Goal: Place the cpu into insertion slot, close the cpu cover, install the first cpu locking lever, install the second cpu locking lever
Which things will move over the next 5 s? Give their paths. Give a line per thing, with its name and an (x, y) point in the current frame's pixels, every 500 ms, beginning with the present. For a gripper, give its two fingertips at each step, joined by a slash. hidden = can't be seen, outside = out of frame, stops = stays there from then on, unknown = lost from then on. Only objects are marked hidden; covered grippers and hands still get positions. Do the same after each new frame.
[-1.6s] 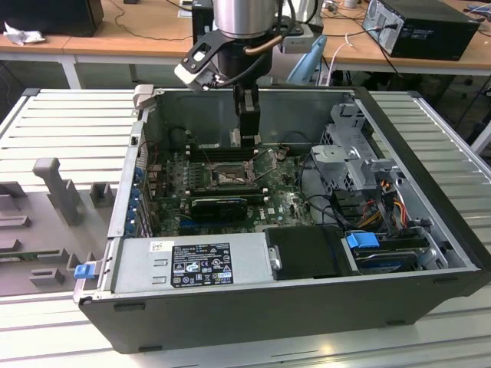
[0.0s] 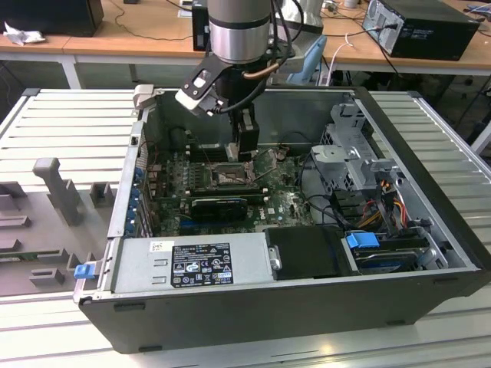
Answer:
silver CPU chip: (242, 152) (240, 154) (238, 157) (237, 159) (235, 162) (234, 164) (233, 166) (232, 168) (232, 170) stops
gripper: (243, 162)/(239, 146) (240, 166)/(236, 149) (240, 168)/(235, 151) (239, 170)/(234, 153) (237, 173)/(233, 157) (235, 175)/(232, 159) (234, 176)/(231, 160) (233, 178)/(231, 162) (232, 181)/(230, 165) stops

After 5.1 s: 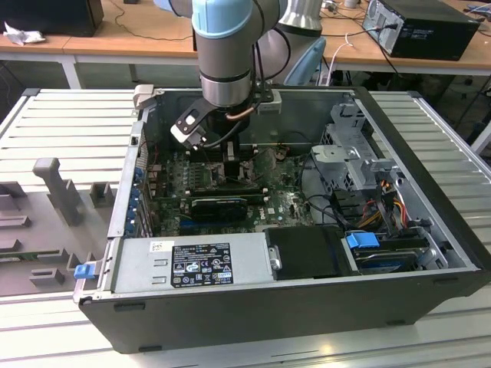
gripper: (232, 184)/(230, 168) (232, 185)/(230, 169) (232, 185)/(230, 169) (232, 185)/(230, 170) (232, 186)/(230, 168) (232, 185)/(230, 167) (232, 184)/(230, 167) (232, 183)/(230, 165) (232, 181)/(230, 163) (232, 175)/(231, 171) (231, 172)/(231, 172)

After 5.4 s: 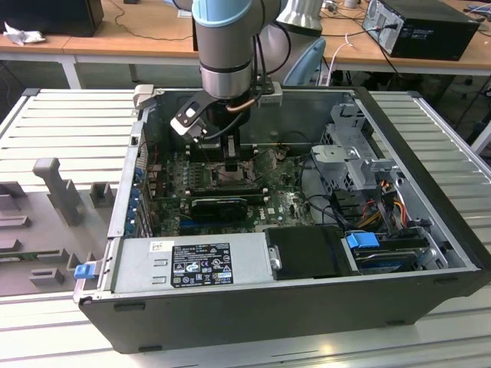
gripper: (231, 172)/(231, 172) (232, 171)/(231, 171) (235, 171)/(235, 171) (235, 167)/(235, 167) (235, 162)/(235, 161) (239, 162)/(239, 162) (240, 161)/(240, 161) (240, 159)/(240, 158) (246, 158)/(246, 158) (256, 158)/(256, 158) (268, 158)/(268, 158)

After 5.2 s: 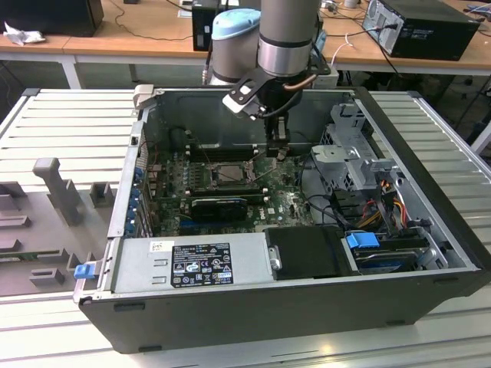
gripper: (272, 158)/(272, 158) (279, 158)/(279, 158) (284, 158)/(284, 158) (286, 160)/(286, 160) (286, 161)/(286, 161) (284, 161)/(284, 161) (282, 161)/(282, 161) stops

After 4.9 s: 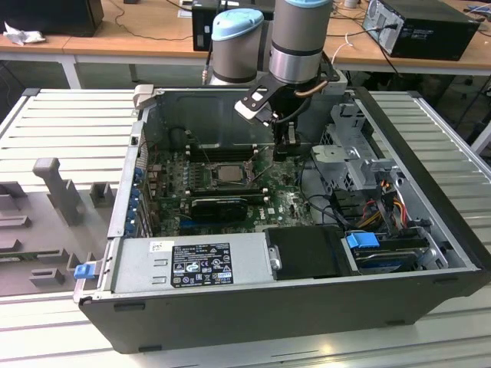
gripper: (279, 161)/(279, 161) (278, 161)/(278, 161) (277, 162)/(277, 161) (276, 162)/(276, 161) (276, 162)/(276, 161) (276, 162)/(276, 161) (275, 162)/(275, 161) (275, 162)/(275, 161) (274, 162)/(274, 161) (272, 162)/(272, 161) (269, 162)/(269, 162)

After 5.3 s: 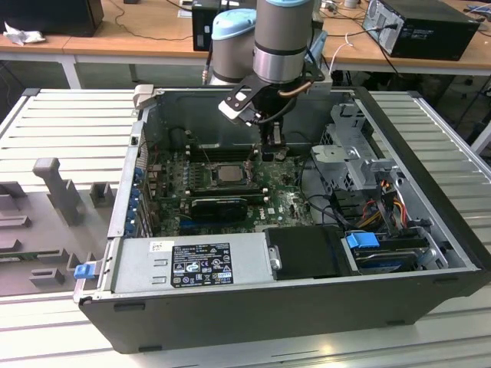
metal CPU socket cover: (251, 161) (243, 165) (231, 173) stops
gripper: (266, 162)/(266, 162) (258, 162)/(258, 162) (251, 163)/(251, 162) (248, 164)/(248, 164) (242, 165)/(242, 165) (235, 165)/(235, 165) (232, 165)/(232, 165) stops

